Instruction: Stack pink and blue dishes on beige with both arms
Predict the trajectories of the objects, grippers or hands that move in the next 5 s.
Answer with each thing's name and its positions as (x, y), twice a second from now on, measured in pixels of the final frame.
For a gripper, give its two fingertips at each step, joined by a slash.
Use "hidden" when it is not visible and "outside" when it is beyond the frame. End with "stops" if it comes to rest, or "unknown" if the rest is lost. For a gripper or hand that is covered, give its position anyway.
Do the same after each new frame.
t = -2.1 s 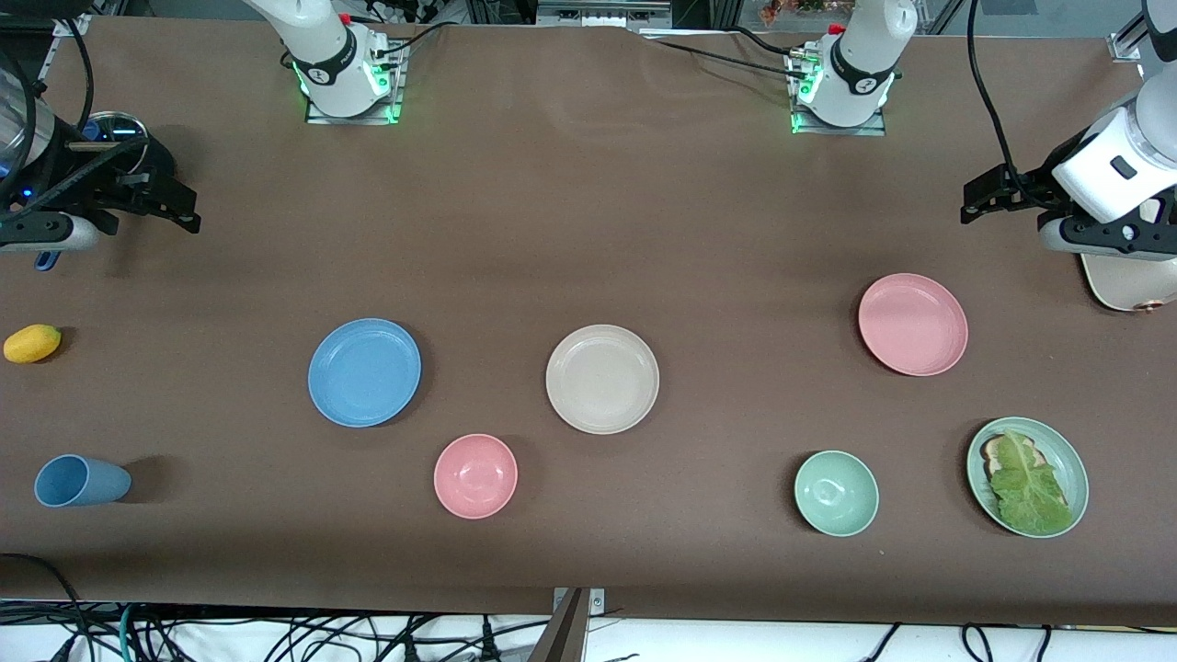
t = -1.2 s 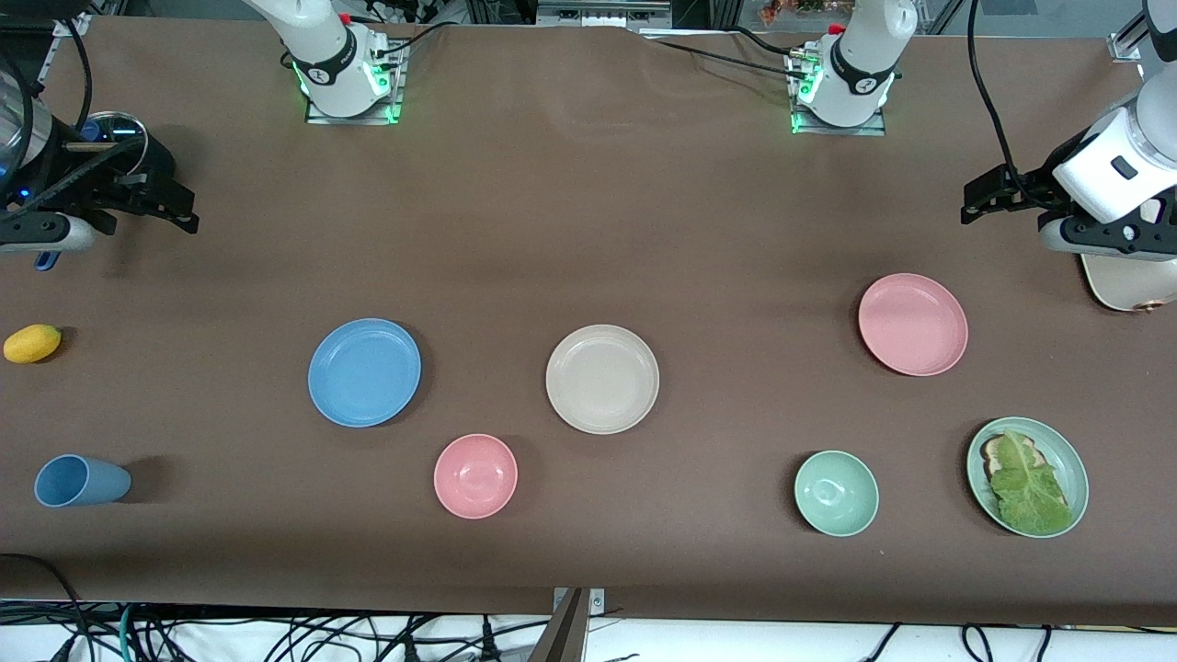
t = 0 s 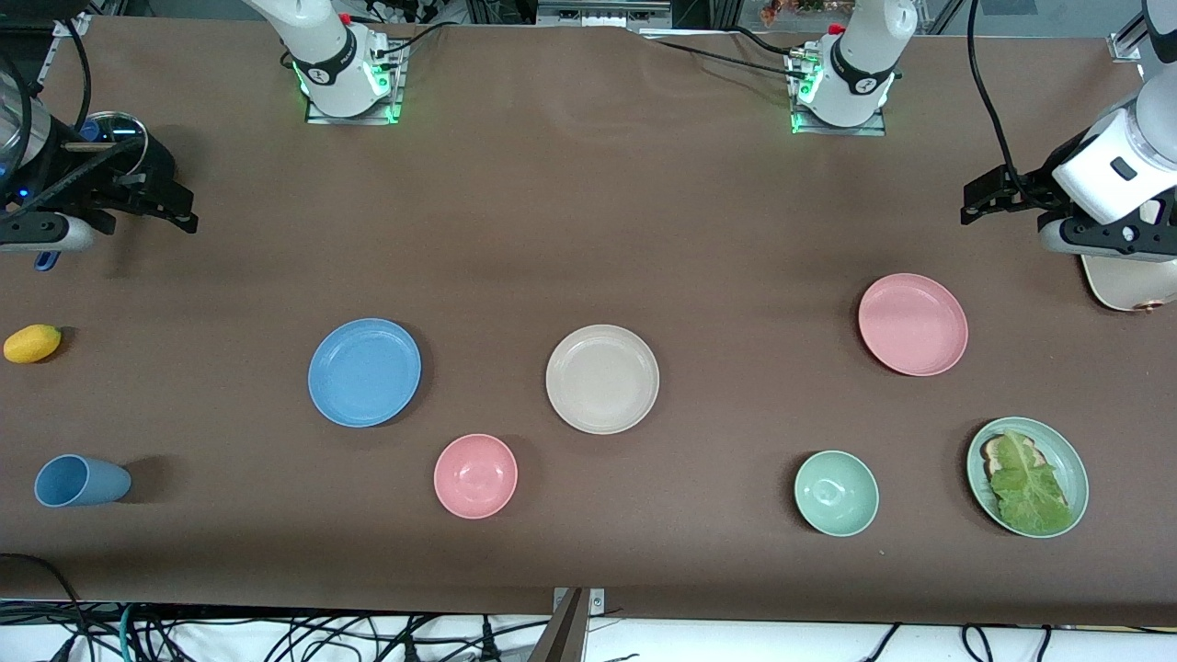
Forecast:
robot's left gripper: (965, 217)/(1035, 225) (963, 220)/(1033, 228) (954, 233)/(1021, 240) (953, 258)/(1020, 265) (928, 291)/(989, 297) (937, 307)/(996, 313) (973, 320)/(1021, 333) (968, 311)/(1003, 329) (960, 311)/(988, 326) (951, 320)/(979, 334) (946, 326)/(968, 336)
robot's right gripper: (117, 228)/(191, 227) (116, 228)/(191, 227) (116, 228)/(190, 227) (116, 228)/(190, 227) (117, 230)/(191, 228) (116, 230)/(191, 229) (108, 231)/(182, 231) (110, 234)/(183, 234) (153, 273)/(220, 273) (190, 309)/(252, 309) (212, 353)/(271, 353)

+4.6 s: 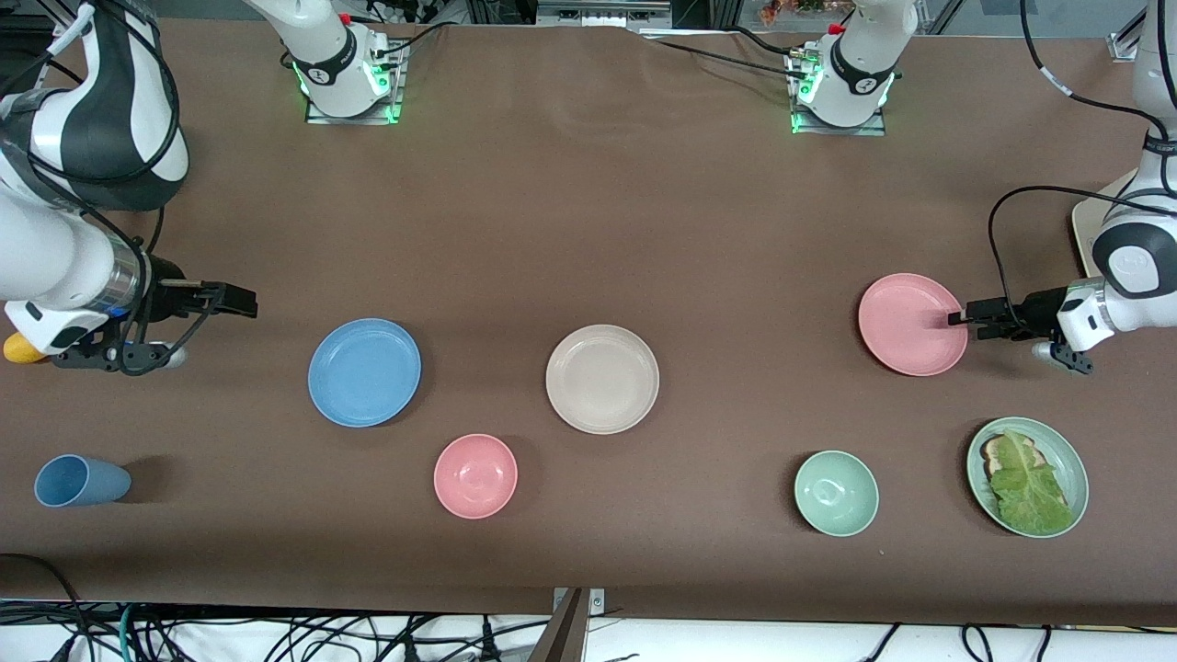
pink plate: (912, 324) (912, 324) (909, 324) (883, 337) (804, 364) (705, 371) (638, 366) (618, 362) (612, 363) (611, 368) (608, 372)
blue plate: (364, 371) (364, 371) (364, 371) (364, 371) (364, 371) (365, 371) (367, 371) (369, 371) (372, 372) (405, 372) (468, 370)
robot's left gripper: (950, 321)/(977, 334) (945, 327)/(965, 336) (951, 334)/(952, 334) (932, 350)/(934, 351) (851, 375)/(853, 376) (750, 379)/(752, 380) (683, 370)/(685, 370) (662, 365)/(665, 365) (664, 366)/(666, 366) (655, 369)/(671, 369) (655, 377)/(676, 375)
robot's right gripper: (189, 311)/(252, 311) (218, 360)/(276, 360) (263, 385)/(315, 385) (284, 380)/(333, 380) (292, 374)/(337, 374) (302, 374)/(332, 373) (309, 373)/(327, 373) (313, 372)/(327, 372) (318, 373)/(321, 373) (317, 378)/(320, 377) (330, 380)/(333, 380)

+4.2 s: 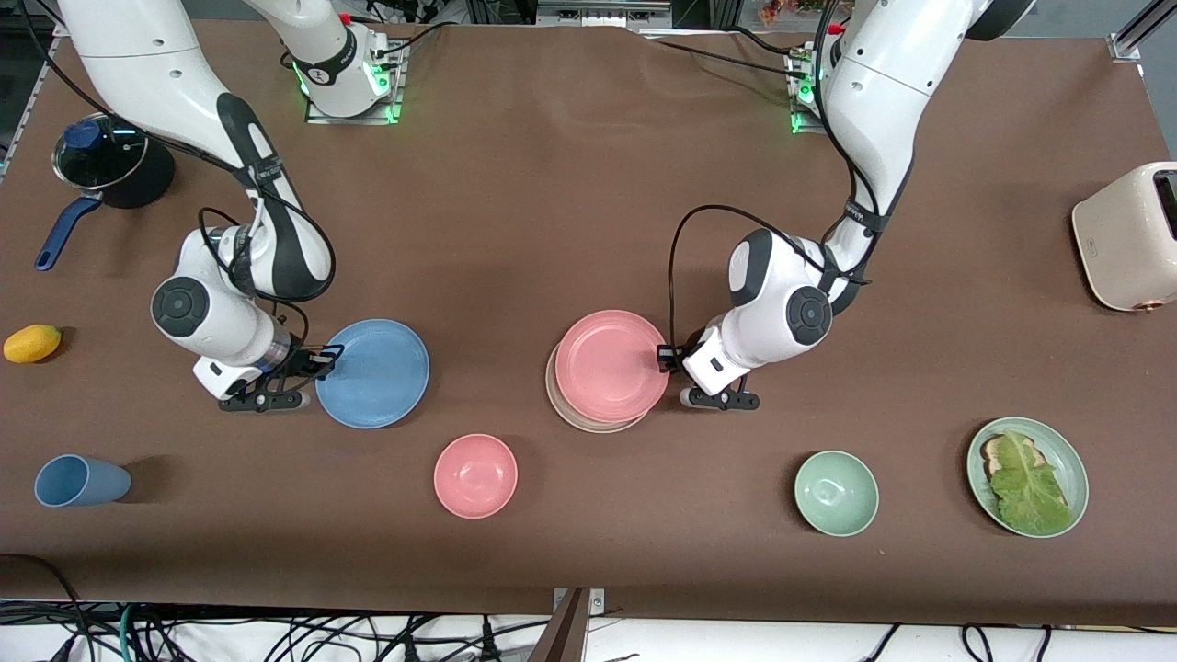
blue plate: (373, 373) (437, 371) (500, 370) (563, 368) (607, 375) stops
robot's left gripper: (660, 366)/(669, 367) (652, 373)/(671, 372) (685, 374)/(710, 371) (767, 368)/(799, 370) (855, 371)/(895, 379) (917, 346)/(980, 359) (940, 333)/(1008, 346) (973, 331)/(1043, 341) (986, 313)/(1061, 325) (994, 288)/(1070, 299) (1003, 242)/(1082, 254)
robot's right gripper: (317, 376)/(320, 375) (313, 379)/(316, 378) (376, 369)/(379, 369) (505, 354)/(508, 354) (552, 359)/(555, 360) (546, 364)/(549, 365) (515, 367)/(549, 375) (438, 368)/(491, 377) (342, 353)/(403, 361) (234, 332)/(303, 332) (130, 292)/(201, 285)

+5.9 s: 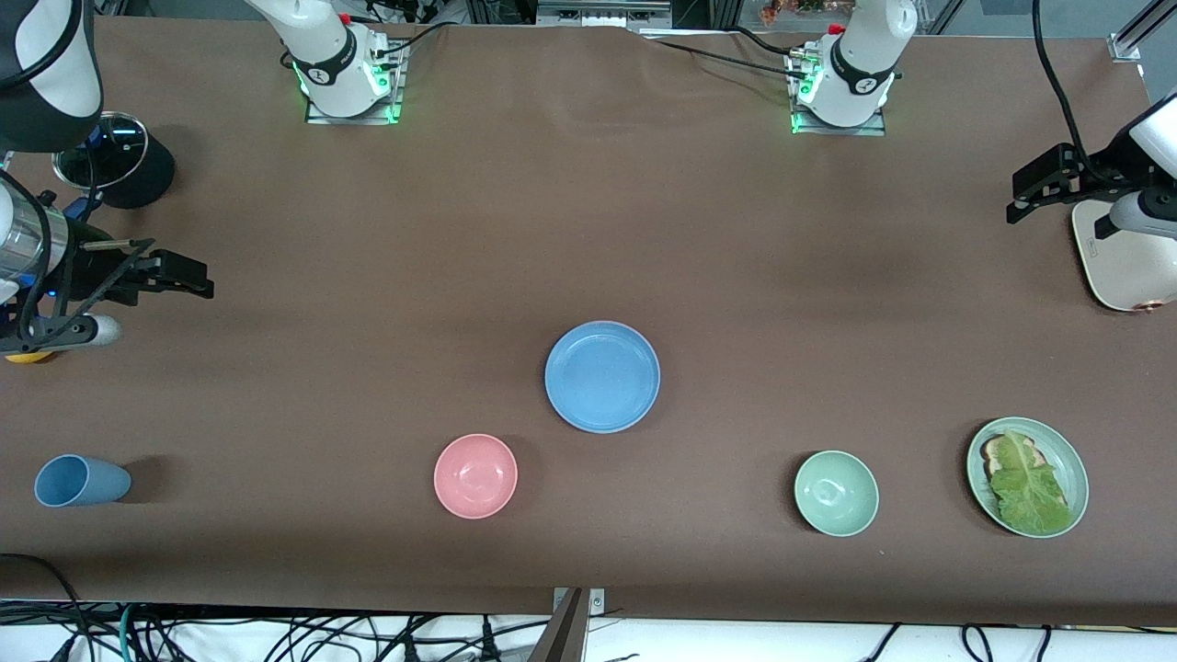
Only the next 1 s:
robot's right gripper: (139, 298)/(208, 291) (106, 258)/(180, 251) (121, 245)/(195, 238)

